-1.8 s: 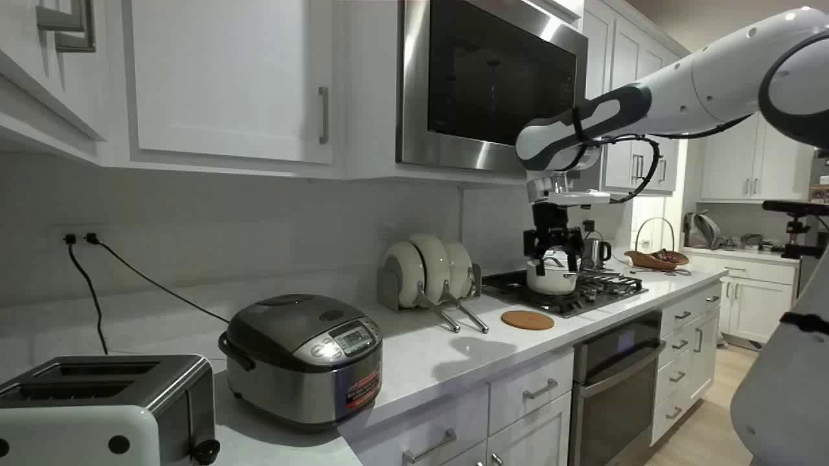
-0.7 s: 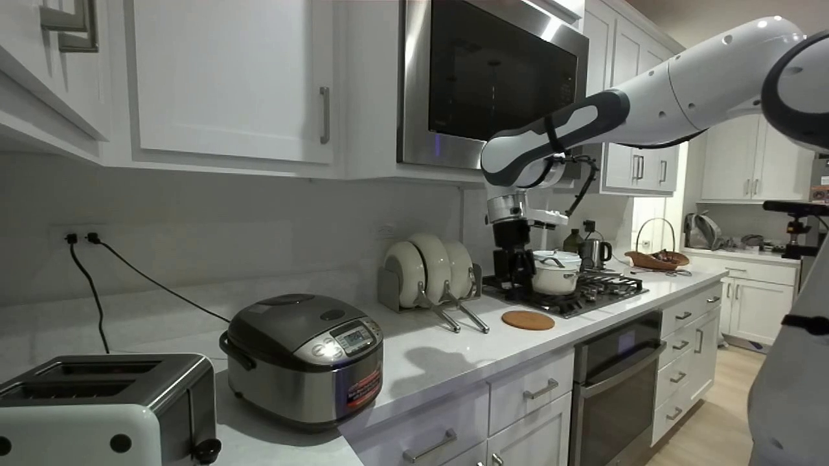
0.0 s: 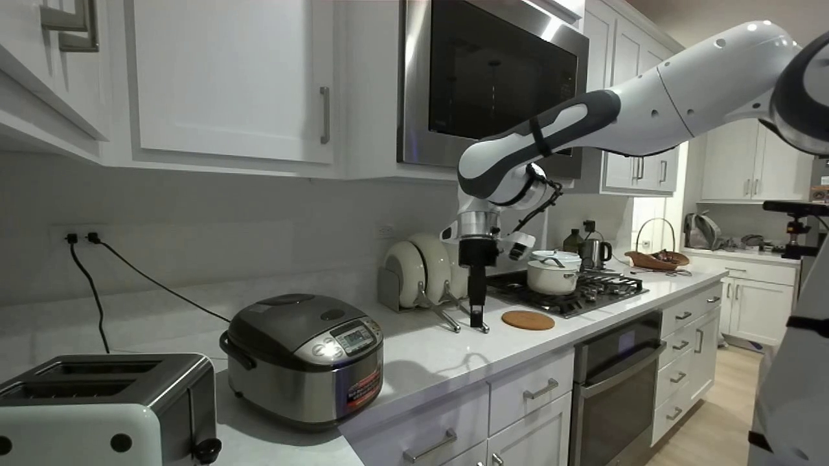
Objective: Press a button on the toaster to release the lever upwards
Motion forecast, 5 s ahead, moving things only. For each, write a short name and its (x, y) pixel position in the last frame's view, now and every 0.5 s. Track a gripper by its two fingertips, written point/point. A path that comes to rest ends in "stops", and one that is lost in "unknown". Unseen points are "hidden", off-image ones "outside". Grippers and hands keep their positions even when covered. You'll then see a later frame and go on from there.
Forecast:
gripper: (475, 326)/(476, 328) (453, 338)/(455, 345) (443, 333)/(438, 344) (432, 318)/(423, 331) (431, 320)/(423, 334) (431, 327)/(425, 345) (388, 357)/(382, 384) (329, 385)/(322, 418) (285, 414)/(276, 445) (254, 452)/(251, 462) outside

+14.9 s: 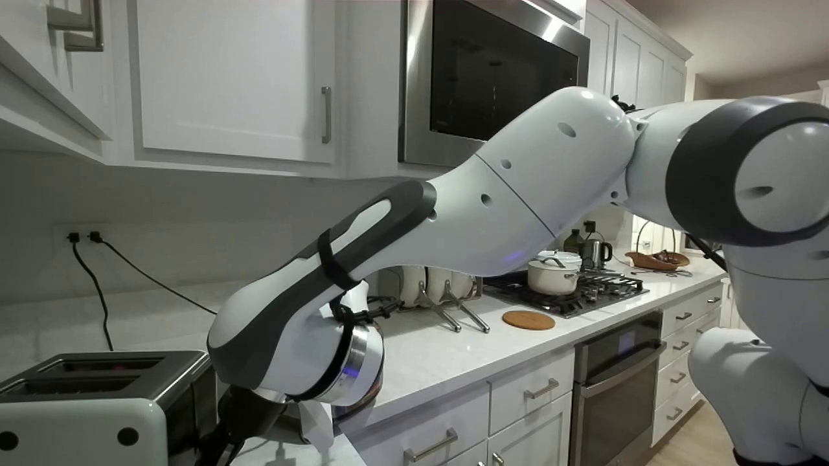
gripper: outside outside outside outside outside outside outside outside (273, 455)/(273, 455) (305, 428)/(305, 428) (321, 400)/(321, 401)

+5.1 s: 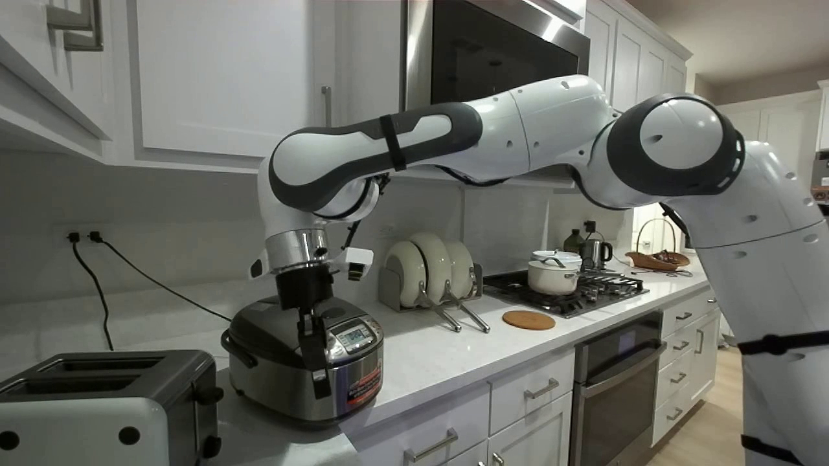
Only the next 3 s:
gripper: (322, 397)/(322, 397) (344, 362)/(341, 368) (375, 326)/(367, 332) (375, 326)/(366, 333) (368, 336)/(361, 346) (385, 338)/(381, 363) (428, 318)/(433, 347)

